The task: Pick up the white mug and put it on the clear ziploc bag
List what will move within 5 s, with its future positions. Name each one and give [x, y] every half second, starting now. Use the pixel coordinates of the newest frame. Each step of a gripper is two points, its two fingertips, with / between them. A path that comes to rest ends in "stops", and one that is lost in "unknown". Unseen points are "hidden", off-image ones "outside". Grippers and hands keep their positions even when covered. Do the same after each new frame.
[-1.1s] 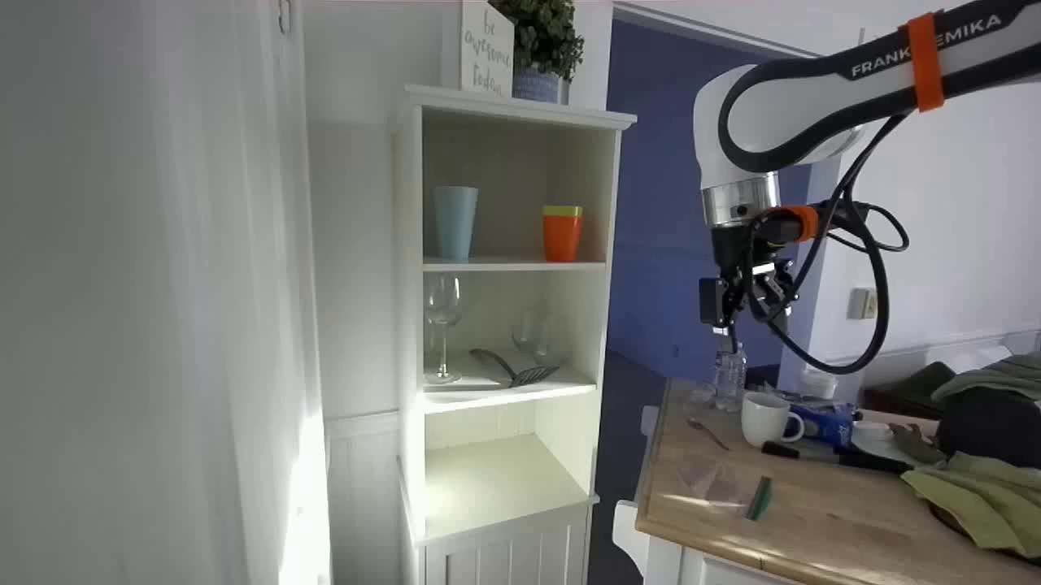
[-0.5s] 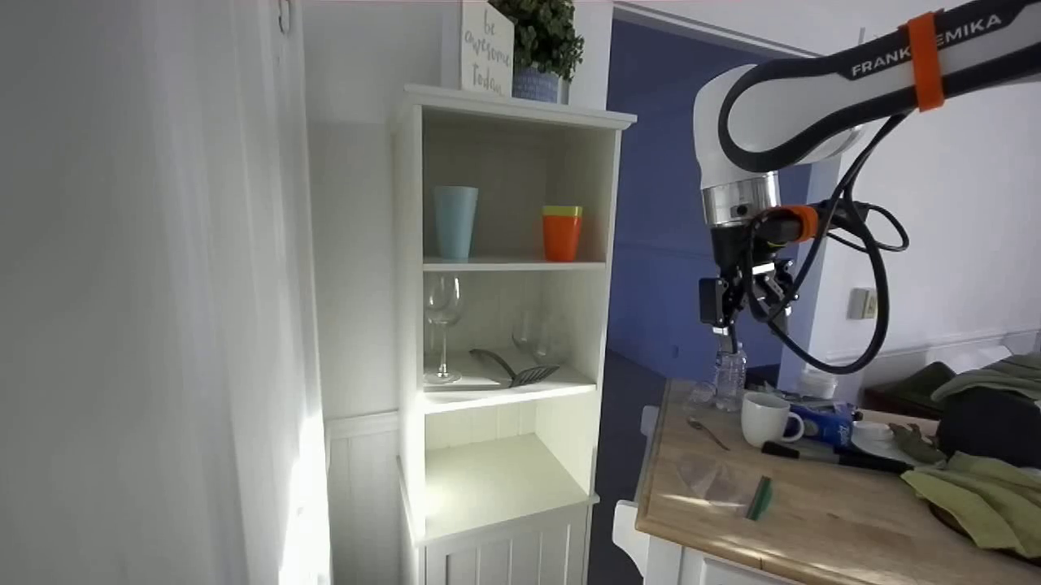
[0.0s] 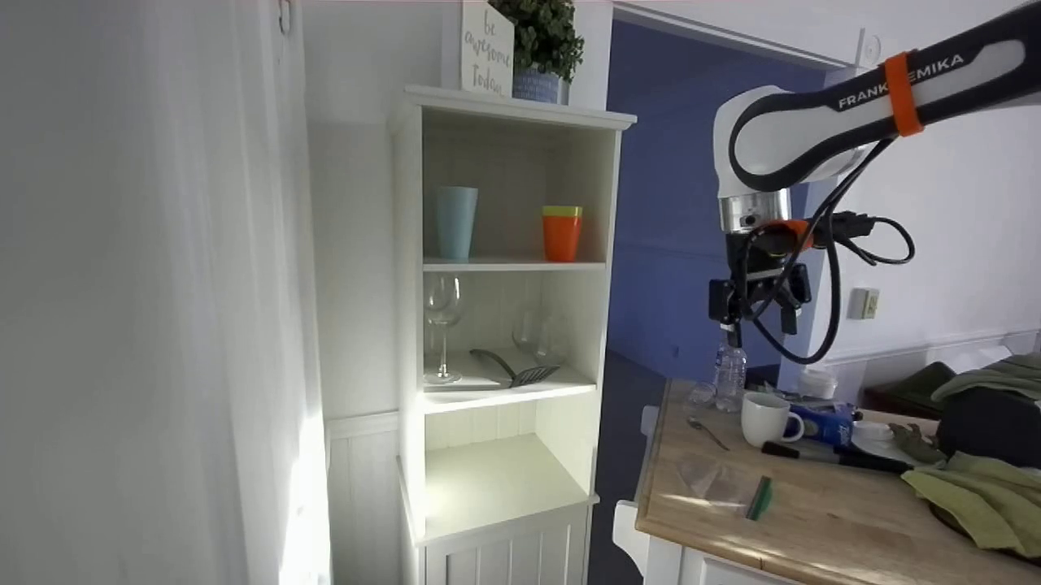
gripper: [787, 332]/[737, 344] [816, 337]/[764, 341] [822, 343]/[775, 342] [812, 351]/[774, 351] [811, 357]/[774, 358] [809, 356]/[772, 358] [809, 376]/[773, 377] [814, 395]/[777, 396] [797, 402]/[770, 400] [786, 409]/[778, 409] [784, 407]/[780, 407]

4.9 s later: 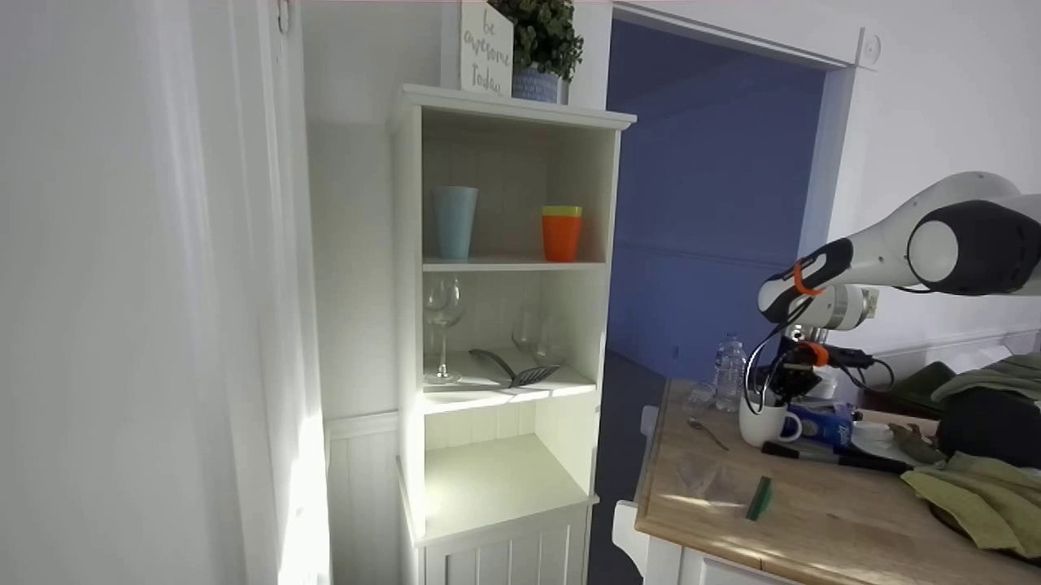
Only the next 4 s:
white mug: [766, 421] [765, 411] [765, 401] [742, 412] [722, 435] [722, 452] stops
gripper: [784, 409]/[781, 409] [779, 390]/[775, 390] [782, 385]/[779, 384] [756, 394]/[753, 394] [738, 416]/[734, 416] [738, 433]/[735, 434] [740, 436]/[735, 437] [752, 424]/[728, 428] [783, 362]/[752, 364]

